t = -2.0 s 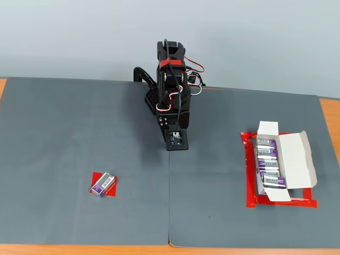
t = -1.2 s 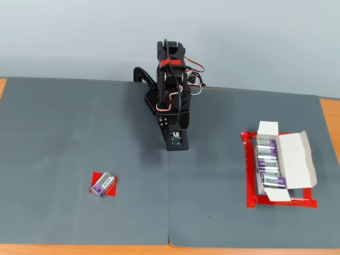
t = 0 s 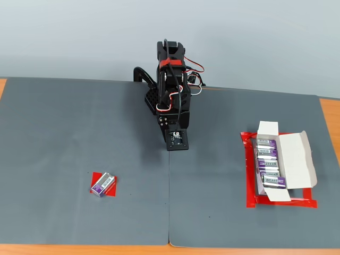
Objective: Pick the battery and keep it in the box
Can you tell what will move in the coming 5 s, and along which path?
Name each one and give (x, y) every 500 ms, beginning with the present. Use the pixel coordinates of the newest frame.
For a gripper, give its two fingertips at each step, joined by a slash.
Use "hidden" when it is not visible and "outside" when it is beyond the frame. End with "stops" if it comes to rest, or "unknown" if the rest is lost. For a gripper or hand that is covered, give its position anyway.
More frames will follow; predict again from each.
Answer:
gripper: (172, 149)/(172, 149) (172, 151)/(172, 151) (174, 159)/(174, 159) (142, 168)/(142, 168) (116, 176)/(116, 176) (108, 179)/(108, 179) (102, 182)/(93, 176) (106, 183)/(97, 177) (111, 186)/(102, 180) (112, 186)/(103, 181) (109, 185)/(99, 179)

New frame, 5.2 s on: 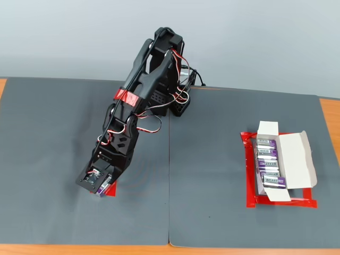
purple and silver battery: (103, 185) (103, 185) (103, 185) (102, 185) (100, 185) (126, 190) (172, 196) (244, 176) (265, 166) (273, 159) (276, 156)
gripper: (108, 184)/(99, 178) (110, 185)/(101, 179) (108, 188)/(99, 182) (108, 188)/(102, 184) (106, 188)/(100, 184) (117, 190)/(110, 187) (175, 197)/(166, 196) (249, 180)/(243, 183) (277, 158)/(275, 163) (281, 150)/(279, 155) (275, 154)/(274, 159)

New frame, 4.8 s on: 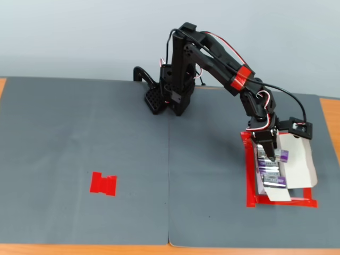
purple and silver battery: (277, 155) (274, 157) (272, 160) stops
gripper: (278, 152)/(277, 157) (274, 154)/(273, 159) (275, 153)/(273, 160) (280, 154)/(278, 162) (269, 151)/(267, 153) (231, 143)/(231, 143) (177, 139)/(177, 139) (170, 148)/(170, 148) (172, 159)/(172, 159) (170, 155)/(170, 155) (170, 149)/(170, 149)

